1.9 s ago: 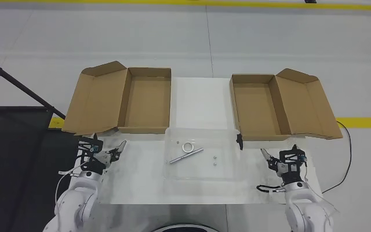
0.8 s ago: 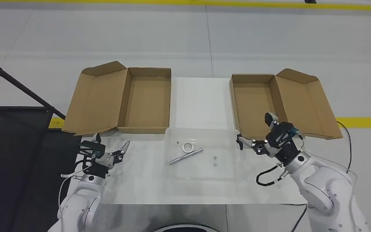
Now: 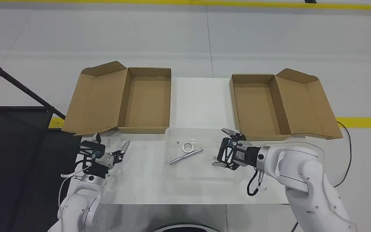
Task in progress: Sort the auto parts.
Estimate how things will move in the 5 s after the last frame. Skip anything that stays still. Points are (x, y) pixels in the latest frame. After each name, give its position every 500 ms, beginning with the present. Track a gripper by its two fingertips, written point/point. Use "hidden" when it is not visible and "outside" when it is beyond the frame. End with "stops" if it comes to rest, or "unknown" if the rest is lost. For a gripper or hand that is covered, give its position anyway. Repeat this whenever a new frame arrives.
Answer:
small metal nut: (215, 157) (215, 157) (215, 157) hidden hidden hidden (223, 132) (233, 120) (248, 103) hidden hidden
robot's right gripper: (212, 165)/(224, 127) (208, 164)/(215, 137) (211, 157)/(213, 147) (212, 162)/(216, 149) (213, 160)/(215, 151) (213, 155)/(213, 155) (222, 132)/(222, 131) (225, 128)/(225, 128) (252, 99)/(252, 99) (254, 103)/(254, 103) (247, 103)/(262, 98)

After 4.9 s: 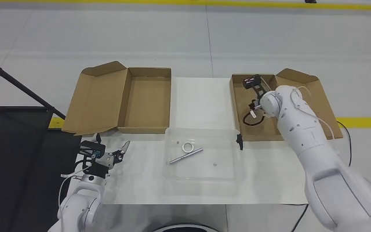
small metal nut: (215, 164) (215, 164) (215, 164) (215, 164) hidden hidden hidden hidden hidden (237, 113) (251, 107)
robot's right gripper: (247, 105)/(260, 100) (239, 93)/(257, 84) (226, 131)/(243, 100) (222, 140)/(234, 107) (213, 164)/(212, 137) (216, 171)/(213, 153) (215, 169)/(213, 157) (214, 165)/(213, 162) (212, 140)/(212, 140) (243, 108)/(243, 108) (257, 110)/(257, 110)

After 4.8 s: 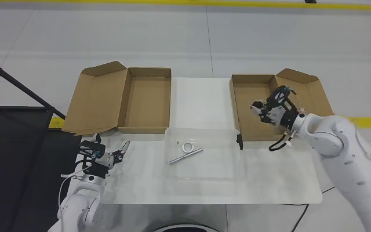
small metal nut: (251, 107) hidden hidden hidden hidden (260, 117) stops
robot's left gripper: (94, 134)/(131, 143) (94, 134)/(131, 143) (94, 134)/(131, 143) (94, 134)/(131, 143) (94, 133)/(131, 143) (114, 115)/(147, 141) (151, 112)/(170, 151) (156, 113)/(174, 152) (182, 110)/(188, 152) (194, 111)/(196, 153) (198, 130)/(199, 169)
robot's right gripper: (251, 105)/(251, 105) (259, 115)/(259, 115) (259, 117)/(259, 117) (255, 115)/(264, 110) (247, 111)/(269, 94) (245, 137)/(266, 101) (254, 158)/(270, 115) (254, 158)/(269, 115) (264, 146)/(291, 103) stops

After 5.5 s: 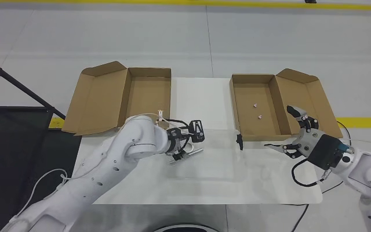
metal ring: (188, 147) (188, 147) (188, 147) (188, 147) (188, 148) (189, 149) (191, 145) (183, 130) (177, 121) (149, 100) hidden
robot's left gripper: (184, 134)/(188, 160) (184, 133)/(189, 155) (187, 135)/(191, 151) (187, 136)/(191, 151) (191, 140)/(194, 156) (189, 137)/(194, 155) (193, 144)/(193, 144) (185, 125)/(186, 126) (182, 121)/(182, 122) (149, 95)/(149, 96) (137, 93)/(138, 94)

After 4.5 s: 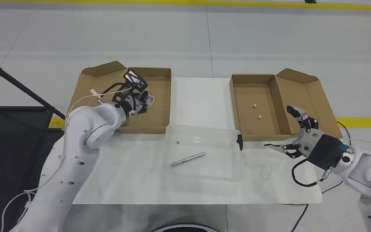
metal ring: (149, 100) hidden hidden hidden hidden hidden (141, 121) hidden hidden hidden (139, 123)
robot's left gripper: (149, 95)/(149, 96) (137, 93)/(138, 94) (140, 95)/(140, 96) (142, 91)/(149, 105) (136, 87)/(148, 104) (125, 95)/(139, 107) (134, 95)/(148, 109) (154, 85)/(172, 105) (196, 111)/(204, 150) (203, 122)/(207, 166) (196, 129)/(200, 171)

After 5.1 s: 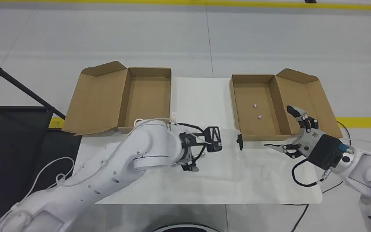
metal rod: (188, 159) (188, 159) (188, 159) (188, 159) (189, 159) (189, 159) (189, 159) (193, 152) (199, 140) (204, 115) (205, 106)
robot's left gripper: (192, 133)/(197, 173) (191, 137)/(196, 178) (185, 145)/(191, 169) (184, 151)/(189, 168) (185, 152)/(189, 167) (185, 155)/(188, 167) (186, 161)/(187, 162) (195, 149)/(196, 150) (192, 143)/(193, 144) (209, 115)/(210, 116) (195, 103)/(195, 104)

